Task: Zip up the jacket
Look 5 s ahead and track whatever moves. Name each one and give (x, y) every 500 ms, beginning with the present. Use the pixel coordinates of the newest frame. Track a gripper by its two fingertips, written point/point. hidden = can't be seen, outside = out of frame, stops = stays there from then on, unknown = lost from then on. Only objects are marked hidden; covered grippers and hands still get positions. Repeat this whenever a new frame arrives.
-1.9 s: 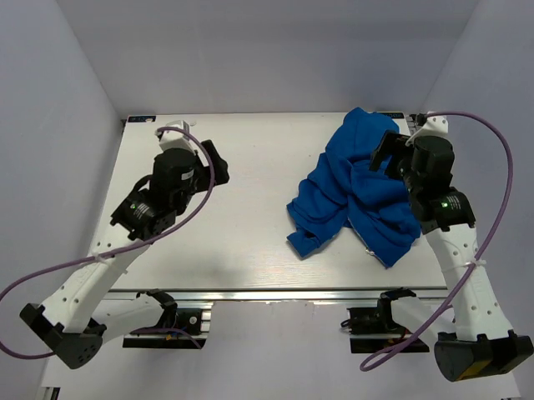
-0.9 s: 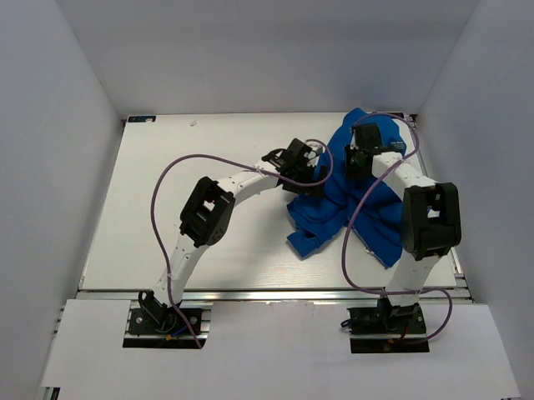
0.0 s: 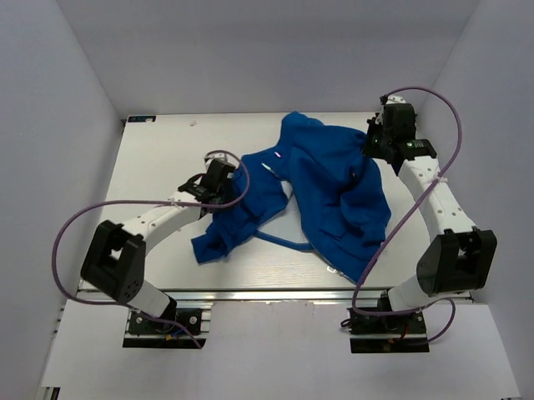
blue jacket: (304, 197) (303, 198) (303, 198) (295, 195) (289, 192) stops
robot's left gripper: (233, 203)/(233, 203) (211, 211)/(237, 205) (217, 187)/(243, 182) (221, 206)/(247, 202) (228, 215)/(252, 212) (227, 217)/(252, 215) (222, 230)/(247, 226) (221, 226)/(246, 221) (221, 226)/(246, 221) (224, 223)/(249, 219) (253, 198)/(273, 204)
robot's right gripper: (364, 148)/(364, 148) (365, 140)/(389, 146) (321, 175)/(346, 172) (311, 212)/(312, 212) (302, 138)/(315, 139) (293, 194)/(314, 190) (269, 208)/(291, 203) (274, 192)/(295, 191) (273, 190)/(290, 190) (283, 190)/(283, 190) (291, 183)/(291, 183)

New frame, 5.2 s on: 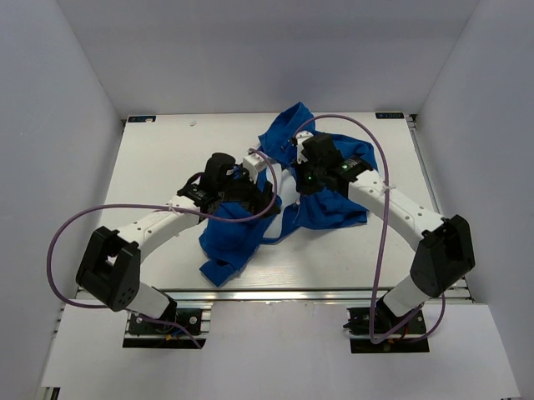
robot's left gripper: (265, 196)/(280, 210) (292, 200)/(299, 215) (301, 197)/(305, 206) (300, 203)/(300, 203) (295, 212)/(295, 212) (287, 203)/(298, 216) (282, 187)/(293, 197) (293, 193)/(298, 204) (302, 200)/(303, 212) (307, 204)/(307, 204) (308, 206)/(308, 206)
robot's right gripper: (297, 189)/(297, 189) (298, 190)/(298, 190) (298, 188)/(298, 188) (300, 184)/(300, 184) (301, 177)/(301, 177) stops

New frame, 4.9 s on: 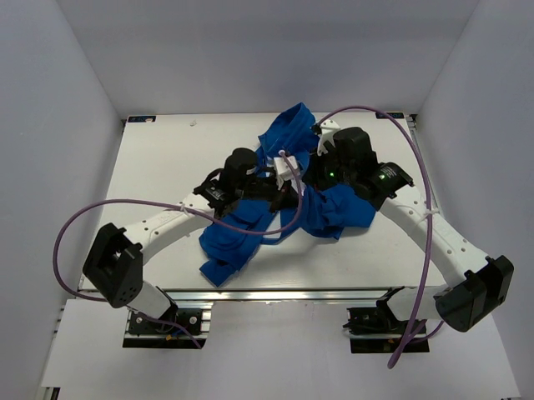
blue jacket: (289, 193) (289, 193) (289, 194) (290, 196) (290, 196) (292, 196) (303, 195) (308, 192) stops
robot's left gripper: (304, 202)/(304, 202) (298, 213)/(298, 213) (293, 220)/(293, 220) (273, 252)/(280, 260) (234, 246)/(261, 254) (223, 218)/(250, 216) (230, 221)/(255, 219) (233, 214)/(258, 213) (235, 200)/(260, 199) stops
robot's right gripper: (304, 178)/(304, 178) (303, 174)/(303, 174) (295, 181)/(295, 181) (288, 215)/(307, 208) (294, 230)/(315, 223) (295, 238)/(317, 235) (344, 227)/(367, 236) (325, 227)/(349, 226) (317, 266)/(339, 261) (319, 264)/(336, 261) (318, 263)/(335, 259)

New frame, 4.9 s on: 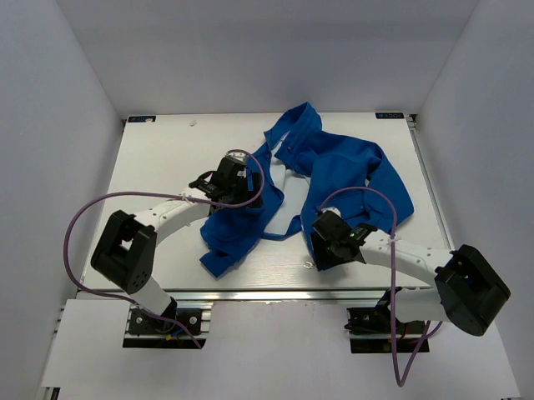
robot's left gripper: (236, 203)/(261, 202) (235, 201)/(260, 201) (238, 201)/(263, 201) (263, 216)/(279, 221) (280, 214)/(289, 220) (288, 222)/(291, 228) (291, 229)/(291, 229) (291, 235)/(291, 235) (289, 245)/(289, 245) (271, 278)/(271, 278) (267, 279)/(267, 279)
robot's right gripper: (318, 263)/(336, 259) (317, 257)/(320, 256) (307, 256)/(307, 256) (296, 228)/(296, 228) (292, 218)/(292, 218) (293, 215)/(293, 215) (294, 214)/(294, 214) (291, 217)/(292, 217) (290, 223)/(308, 217) (282, 242)/(301, 237) (274, 244)/(291, 242)

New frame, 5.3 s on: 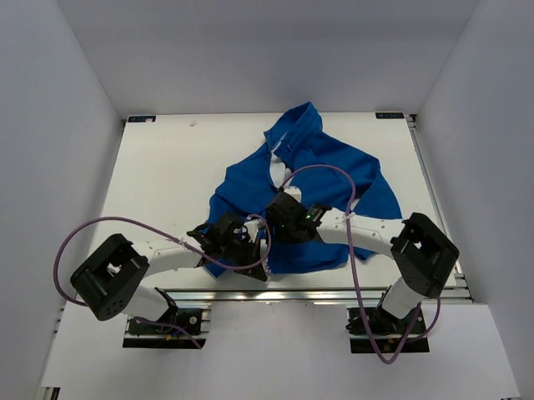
robot's left gripper: (266, 279)/(266, 279) (267, 271)/(267, 271) (261, 275)/(261, 275) (256, 275)/(256, 275) (250, 276)/(268, 280) (256, 235)/(279, 238) (268, 229)/(277, 230) (271, 225)/(271, 225) (283, 211)/(283, 211) stops
robot's right gripper: (267, 239)/(286, 239) (265, 239)/(277, 241) (269, 237)/(269, 237) (268, 231)/(268, 231) (274, 227)/(287, 225) (285, 233)/(307, 230) (302, 254)/(321, 252) (302, 252)/(320, 249) (287, 248)/(300, 236) (288, 253)/(297, 241) (285, 247)/(290, 241)

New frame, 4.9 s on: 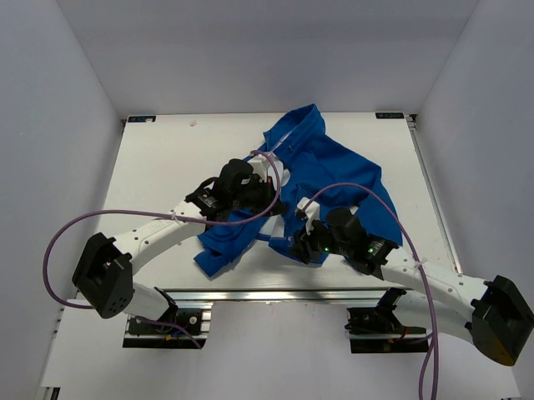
robot's left gripper: (286, 209)/(286, 209) (286, 205)/(286, 205) (285, 208)/(285, 208) (271, 213)/(271, 213) (243, 228)/(256, 228) (221, 223)/(246, 221) (226, 224)/(251, 222) (232, 232)/(255, 229) stops
robot's right gripper: (287, 250)/(293, 242) (289, 244)/(289, 244) (287, 254)/(287, 254) (288, 264)/(299, 252) (300, 254)/(311, 251) (340, 244)/(356, 247) (298, 246)/(321, 238) (285, 266)/(306, 259) stops

